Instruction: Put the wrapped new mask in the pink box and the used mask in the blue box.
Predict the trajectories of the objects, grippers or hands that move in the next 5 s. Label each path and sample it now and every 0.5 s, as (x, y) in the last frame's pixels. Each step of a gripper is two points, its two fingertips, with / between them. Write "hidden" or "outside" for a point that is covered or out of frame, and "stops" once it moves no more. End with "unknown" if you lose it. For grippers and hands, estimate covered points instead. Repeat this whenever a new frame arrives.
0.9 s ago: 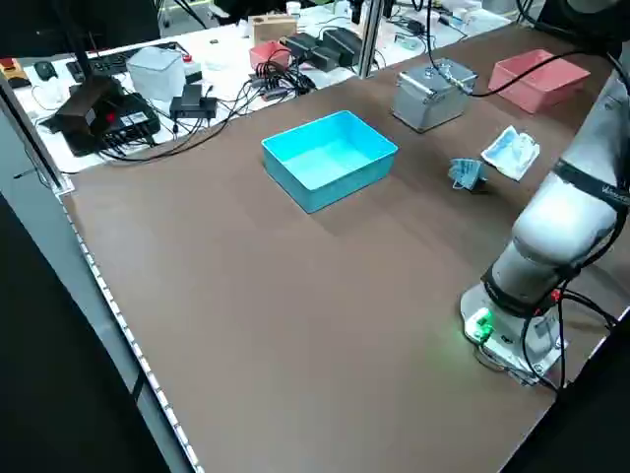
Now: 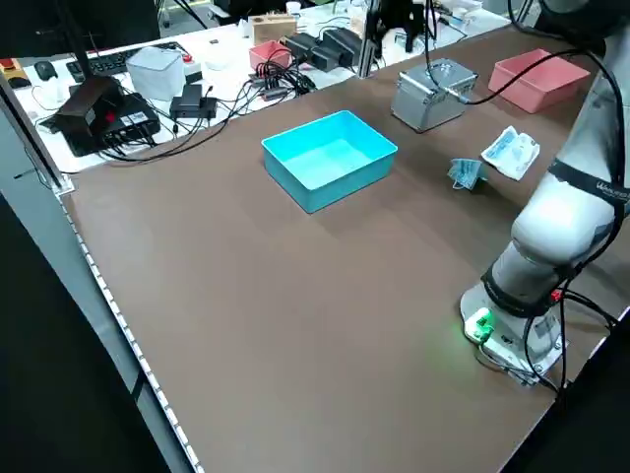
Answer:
crumpled blue face mask: (467, 173) (467, 173) (467, 173) (466, 172) (456, 157) (446, 141) (425, 129) (377, 127) (335, 130) (333, 166) (333, 166)
plastic-wrapped face mask: (511, 153) (511, 153) (511, 153) (511, 153) (511, 154) (511, 155) (514, 146) (525, 108) (535, 75) hidden hidden
left gripper: (378, 52)/(409, 51) (408, 94)/(432, 91) (438, 136)/(455, 131) (466, 173)/(476, 167) (459, 158)/(467, 152) (452, 142)/(458, 137) (434, 131)/(438, 126) (384, 131)/(389, 127) (340, 132)/(346, 129) (327, 136)/(341, 131) (332, 99)/(352, 94)
right gripper: outside outside outside (494, 151)/(501, 139) (504, 150)/(510, 142) (514, 149)/(519, 145) (524, 138)/(528, 136) (532, 99)/(537, 96) (539, 65)/(545, 61) (539, 68)/(553, 62) outside

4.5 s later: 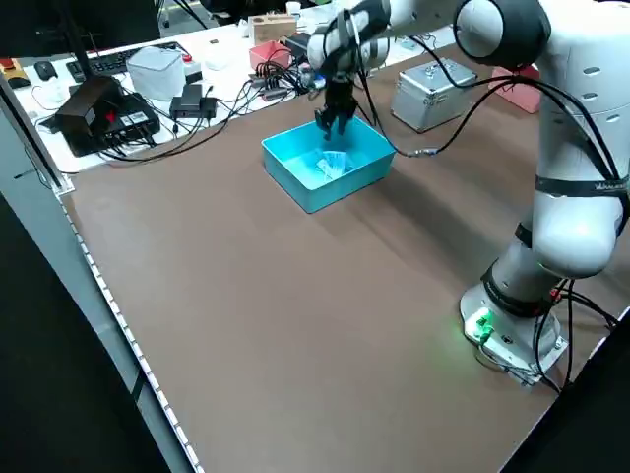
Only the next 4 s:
left gripper: (327, 138)/(341, 133) (332, 102)/(351, 97) (337, 65)/(362, 61) (340, 34)/(371, 29) (340, 25)/(371, 20) (340, 24)/(372, 18) (340, 22)/(372, 16) stops

